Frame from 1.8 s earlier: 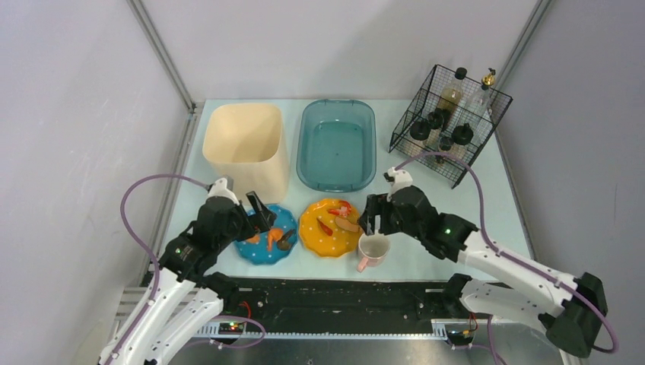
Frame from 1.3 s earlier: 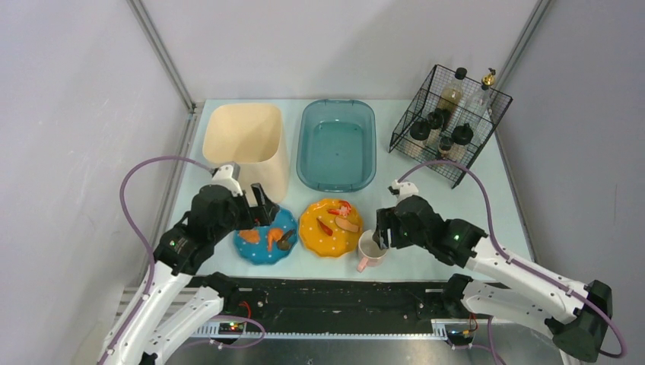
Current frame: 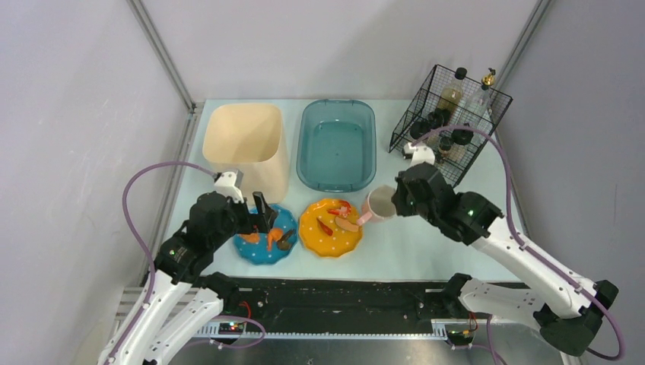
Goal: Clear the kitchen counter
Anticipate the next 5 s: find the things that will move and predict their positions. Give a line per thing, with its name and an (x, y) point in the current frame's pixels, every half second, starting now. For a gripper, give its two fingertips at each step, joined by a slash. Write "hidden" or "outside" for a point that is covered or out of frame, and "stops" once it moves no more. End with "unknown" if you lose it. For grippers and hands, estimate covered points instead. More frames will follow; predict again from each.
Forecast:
pink mug: (379, 205) (353, 150) (342, 125) (340, 120) (351, 120) stops
robot's right gripper: (396, 198)/(396, 198) (373, 144)/(373, 144) (347, 113)/(347, 113) (356, 121)/(356, 121) (368, 122)/(368, 122) (370, 124)/(370, 124) (368, 119)/(370, 121) (361, 111)/(372, 118) (361, 119)/(374, 125) (347, 121)/(362, 123) (350, 129)/(364, 131)

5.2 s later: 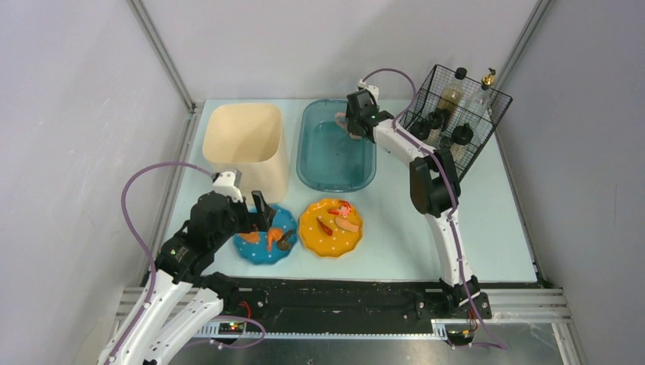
red-brown toy drumstick: (324, 226) (324, 226) (324, 226) (324, 226) (324, 226) (324, 226) (324, 226) (324, 226) (324, 226) (323, 227) (324, 240)
robot's right gripper: (350, 128)/(364, 130) (349, 124)/(363, 126) (344, 132)/(362, 134) (352, 126)/(380, 130) (357, 171)/(379, 176) (356, 211)/(374, 214) (351, 232)/(368, 237) (349, 239)/(365, 246) (348, 238)/(358, 245) (355, 242)/(355, 242) (362, 243)/(362, 243)

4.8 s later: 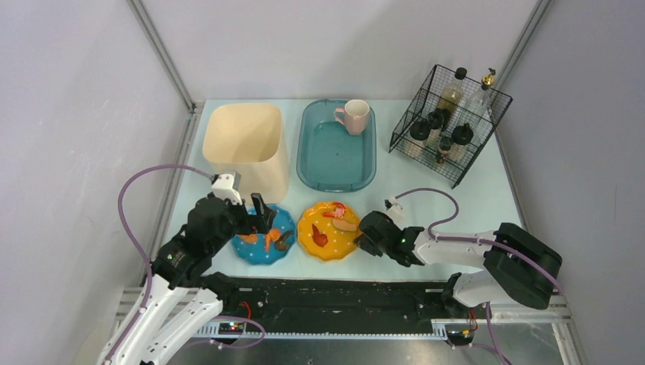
orange dotted plate: (330, 231) (343, 238) (345, 247) (329, 216) (316, 176) (299, 145) (286, 126) (269, 116) (257, 111) (248, 114) (230, 116)
red toy shrimp: (336, 212) (346, 217) (344, 225) (326, 191) (313, 153) (297, 125) (286, 109) (271, 99) (261, 101) (249, 126) (238, 135)
pink toy salmon slice: (345, 225) (357, 230) (357, 236) (342, 203) (329, 164) (313, 134) (301, 119) (286, 110) (275, 112) (265, 136) hidden
red-brown toy drumstick: (319, 237) (334, 246) (337, 257) (320, 227) (307, 188) (291, 156) (278, 136) (260, 127) (250, 124) (242, 137) (236, 143)
robot's left gripper: (246, 209)/(274, 211) (246, 209)/(274, 211) (243, 208)/(271, 211) (223, 207)/(251, 207) (204, 210)/(232, 205) stops
robot's right gripper: (357, 242)/(357, 242) (372, 244)/(372, 244) (375, 249)/(375, 249) (364, 221)/(364, 221) (354, 178)/(354, 178) (331, 132)/(331, 132) (317, 124)/(317, 124) (305, 119)/(305, 119) (293, 112)/(293, 112) (283, 109)/(283, 109) (261, 101)/(261, 101)

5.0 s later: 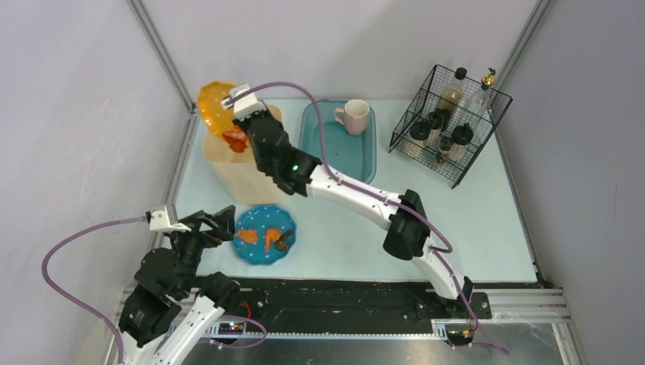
orange dotted plate: (228, 116) (221, 108) (233, 108) (289, 65) (343, 110) (345, 141) (337, 154) (335, 158) stops
red-brown toy drumstick: (236, 143) hidden hidden (252, 161) stops
robot's right gripper: (257, 101)/(257, 101) (246, 101)/(246, 101) (258, 103)/(258, 103) (330, 61)/(330, 61) (387, 98)/(387, 98) (374, 135)/(374, 135) (365, 148)/(365, 148) (363, 154)/(363, 154) (356, 153)/(364, 157) (346, 146)/(360, 150) (321, 184)/(338, 183)

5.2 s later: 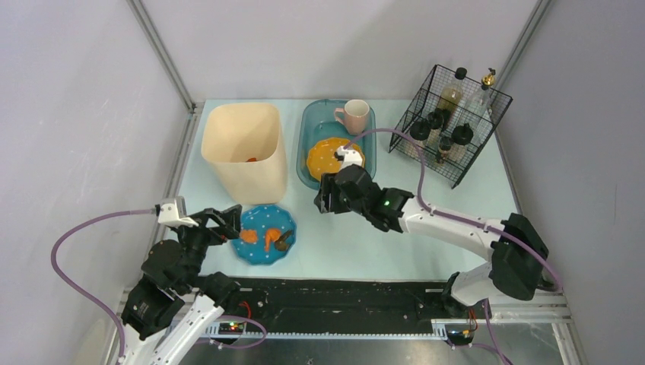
blue dotted plate: (264, 235) (264, 235) (263, 235) (262, 235) (263, 235) (272, 235) (295, 238) (311, 244) (313, 249) stops
orange toy fried chicken piece: (248, 236) (248, 236) (247, 236) (247, 236) (247, 235) (256, 234) (279, 237) (294, 243) stops
orange toy chicken wing: (272, 238) (272, 238) (271, 237) (270, 237) (271, 237) (279, 238) (301, 242) (317, 248) (320, 252) stops
dark brown toy food piece: (283, 241) (283, 241) (282, 241) (281, 241) (282, 241) (290, 243) (312, 248) (328, 254) (330, 261) stops
robot's right gripper: (316, 201)/(332, 199) (298, 223)/(313, 220) (292, 223)/(305, 218) (281, 219)/(292, 215) (286, 220)/(287, 219) (300, 221)/(300, 221) (327, 225)/(327, 225) (339, 231)/(339, 231) (343, 240)/(343, 240) (340, 243)/(340, 243) (335, 243)/(343, 243)

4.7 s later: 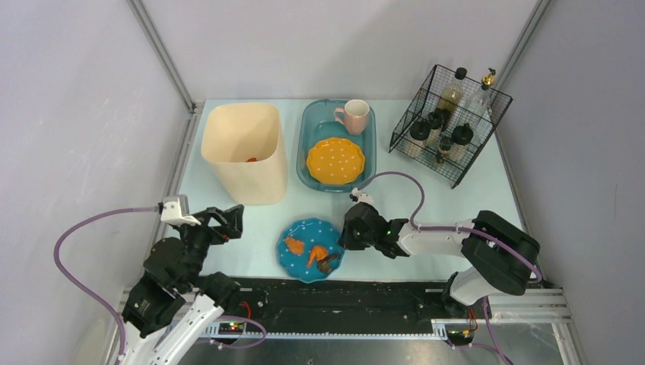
blue dotted plate: (310, 250) (310, 250) (303, 249) (308, 248) (315, 239) (318, 223) (318, 173) (295, 128) (271, 117) (252, 114) (246, 121)
orange toy fried chicken piece: (294, 245) (294, 245) (287, 246) (291, 244) (298, 234) (299, 218) (298, 166) (275, 124) (253, 112) (235, 110) (231, 130)
orange toy chicken wing: (316, 254) (316, 254) (310, 253) (314, 252) (321, 244) (324, 227) (324, 179) (300, 134) (275, 122) (258, 120) (253, 130)
dark brown toy food piece: (326, 263) (326, 263) (321, 262) (325, 261) (332, 253) (336, 237) (337, 190) (312, 145) (286, 132) (269, 131) (264, 140)
robot's right gripper: (339, 243)/(340, 243) (333, 243)/(340, 242) (332, 240)/(332, 240) (337, 240)/(337, 240) (345, 231)/(345, 231) (348, 216)/(348, 216) (352, 166)/(352, 166) (328, 121)/(328, 121) (303, 111)/(303, 111) (286, 108)/(286, 108) (271, 107)/(271, 107)

